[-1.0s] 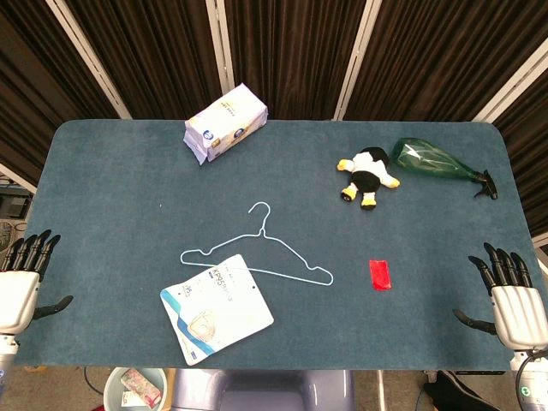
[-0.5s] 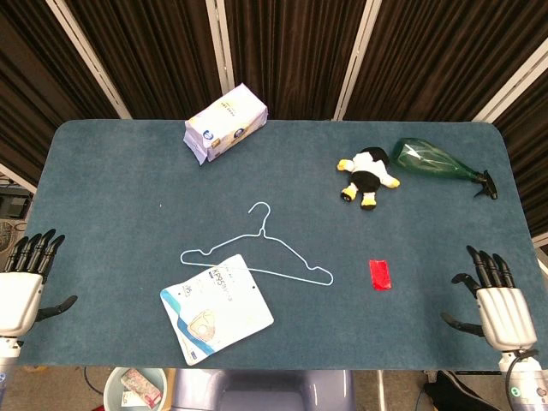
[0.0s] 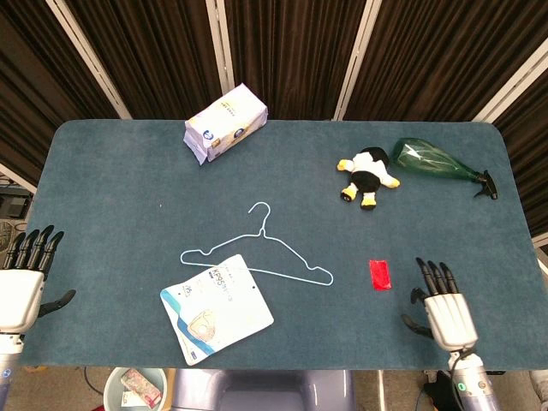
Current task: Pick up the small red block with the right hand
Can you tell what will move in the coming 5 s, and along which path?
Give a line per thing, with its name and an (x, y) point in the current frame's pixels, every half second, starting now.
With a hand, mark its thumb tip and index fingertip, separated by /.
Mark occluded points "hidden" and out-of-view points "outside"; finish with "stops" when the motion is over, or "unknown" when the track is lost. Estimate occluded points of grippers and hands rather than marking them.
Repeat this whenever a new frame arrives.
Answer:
small flat red block: (380, 275) (380, 275) (380, 275) (380, 275) (380, 275) (380, 275) (380, 275) (380, 275) (381, 271) (391, 254) (416, 212)
left robot hand: (74, 291)/(63, 232) (78, 292)/(69, 233) (76, 291)/(68, 233) (77, 291)/(70, 232) (77, 293)/(72, 233) (78, 291)/(73, 232) stops
right robot hand: (402, 316)/(413, 301) (385, 312)/(393, 301) (390, 300)/(398, 285) (381, 296)/(389, 283) (375, 293)/(382, 279) (376, 289)/(383, 277) (376, 286)/(382, 280) (375, 284)/(380, 279) (380, 277)/(385, 273) (399, 251)/(403, 247) (423, 216)/(428, 212)

